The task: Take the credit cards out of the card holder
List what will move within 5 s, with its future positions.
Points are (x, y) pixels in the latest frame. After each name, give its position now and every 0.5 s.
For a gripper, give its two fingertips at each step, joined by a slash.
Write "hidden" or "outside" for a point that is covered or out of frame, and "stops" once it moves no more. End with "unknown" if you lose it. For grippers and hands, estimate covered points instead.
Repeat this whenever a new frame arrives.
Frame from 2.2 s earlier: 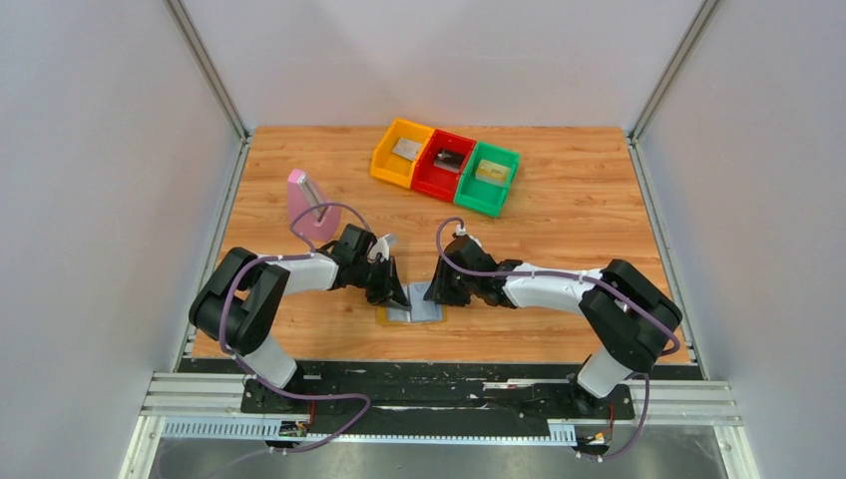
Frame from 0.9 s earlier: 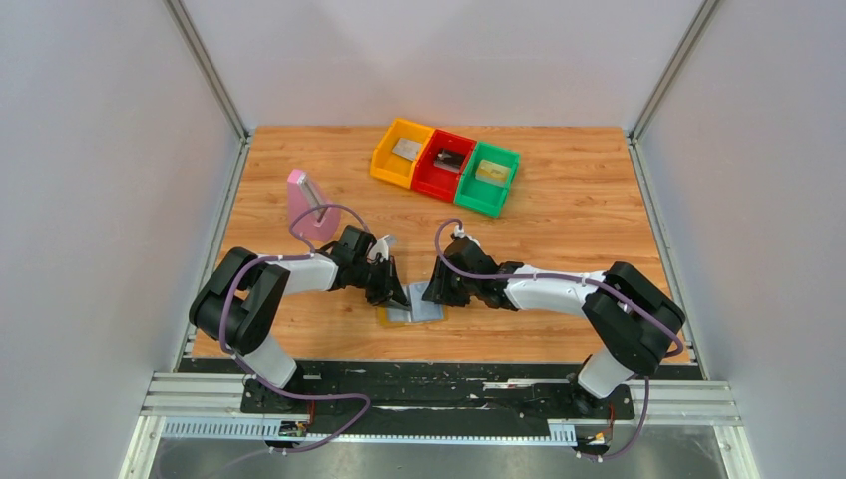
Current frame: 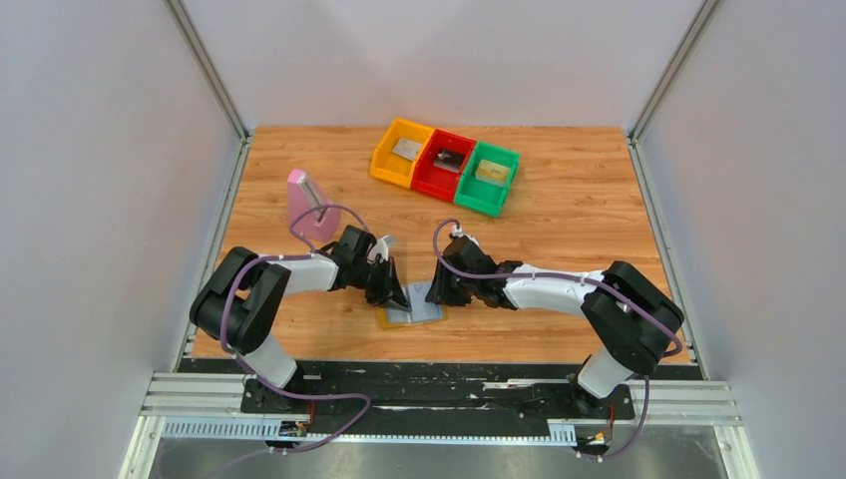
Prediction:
robot's left gripper: (411, 309)/(411, 309) (410, 309)/(410, 309) (410, 309)/(411, 309) (399, 299)/(402, 298) (389, 293)/(393, 291) (390, 284)/(394, 282) (394, 284)/(398, 282) (401, 293)/(403, 292) (398, 302)/(400, 301) (402, 302)/(406, 300) (404, 298)/(408, 296)
robot's right gripper: (426, 300)/(432, 301) (419, 302)/(425, 303) (413, 300)/(419, 301) (408, 297)/(414, 298) (397, 298)/(403, 298) (395, 300)/(403, 301) (386, 302)/(396, 303) (391, 306)/(397, 306) (410, 296)/(419, 297) (422, 294)/(431, 295) (425, 295)/(434, 295)

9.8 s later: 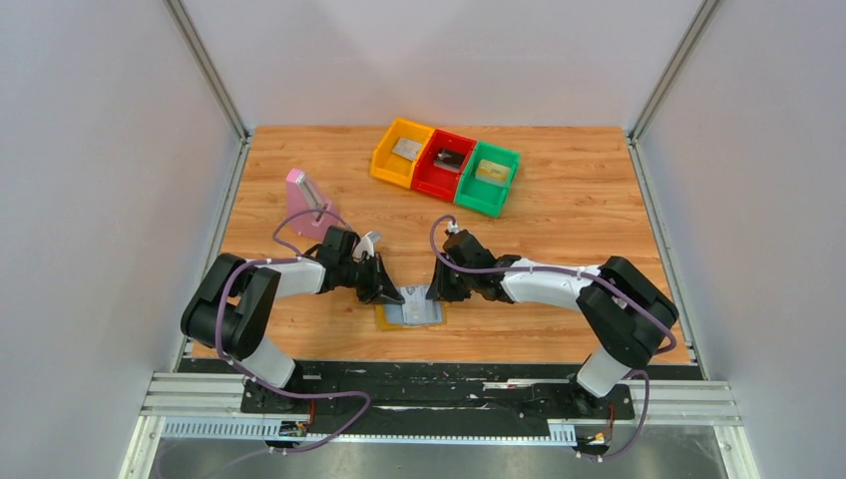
silver credit card: (415, 306) (416, 306) (414, 306) (413, 306) (414, 306) (411, 306) (407, 305) (399, 303) (398, 299) (409, 297) (418, 307)
robot's right gripper: (428, 296)/(432, 296) (419, 301)/(422, 301) (420, 299)/(424, 299) (425, 298)/(429, 298) (419, 297)/(424, 297) (418, 298)/(421, 299) (420, 296)/(423, 297) (424, 297)/(427, 298) (416, 288)/(424, 284) (414, 275)/(421, 262) (418, 291)/(420, 280)

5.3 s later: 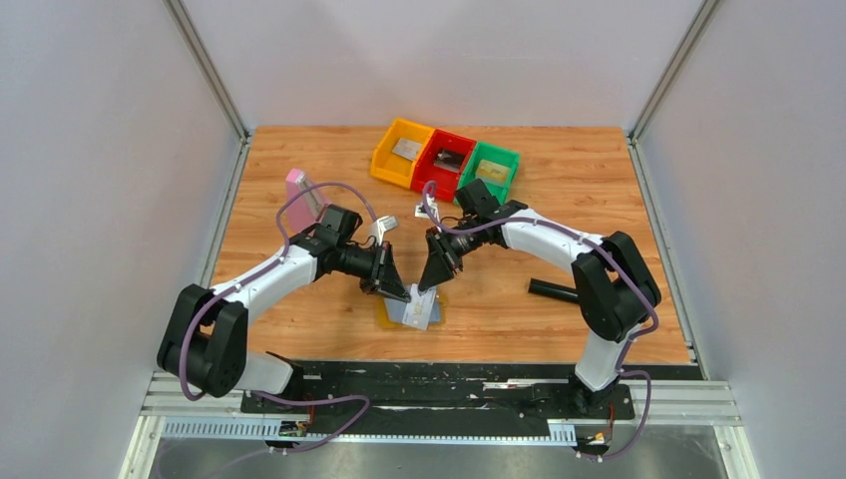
silver credit card: (419, 307) (414, 312) (429, 290) (431, 279) (431, 277) (431, 278) (431, 278) (432, 279) (431, 275) (435, 281) (429, 262)
robot's left gripper: (411, 299)/(411, 299) (410, 297)/(411, 296) (390, 280)/(398, 276) (411, 292)/(417, 289) (407, 278)/(416, 274) (404, 279)/(415, 274) (410, 281)/(418, 278) (418, 276)/(418, 276) (417, 268)/(417, 268) (420, 274)/(420, 274) (403, 249)/(410, 245)
robot's right gripper: (419, 288)/(419, 286) (424, 295)/(424, 295) (427, 285)/(427, 285) (432, 270)/(443, 270) (443, 260)/(454, 261) (437, 263)/(447, 263) (433, 265)/(441, 266) (436, 265)/(445, 267) (443, 255)/(454, 251) (441, 267)/(448, 264) (442, 247)/(442, 247)

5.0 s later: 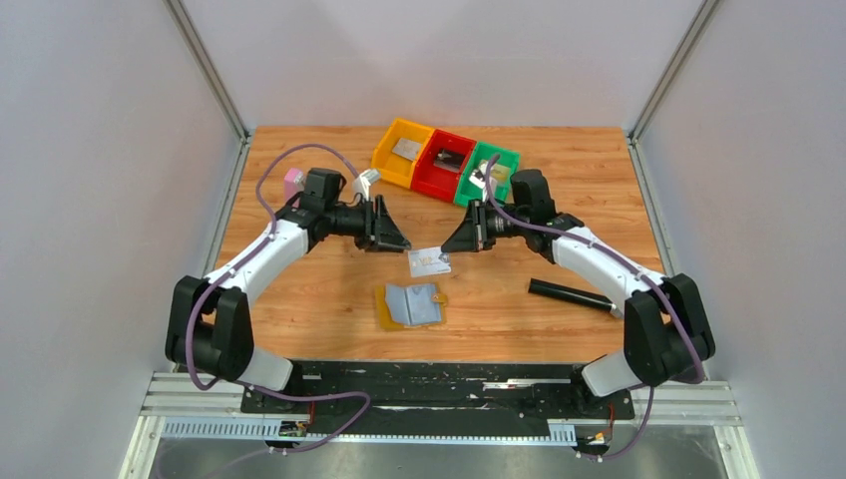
silver credit card: (428, 261) (431, 226) (431, 224) (431, 221) (432, 220) (426, 193) (414, 154) (407, 139) (406, 138) (407, 140) (407, 144)
robot's left gripper: (403, 249)/(411, 245) (400, 224)/(407, 219) (404, 220)/(410, 215) (411, 227)/(416, 222) (413, 226)/(413, 226) (408, 208)/(408, 208) (401, 156)/(401, 156) (391, 129)/(391, 129) (394, 135)/(394, 135) (396, 140)/(396, 140) (401, 140)/(401, 140)
robot's right gripper: (442, 247)/(442, 247) (448, 219)/(448, 219) (450, 217)/(450, 217) (450, 213)/(450, 213) (450, 216)/(450, 216) (456, 211)/(463, 221) (470, 212)/(482, 223) (470, 216)/(484, 227) (468, 216)/(485, 229) (467, 211)/(485, 225) (465, 205)/(483, 219)

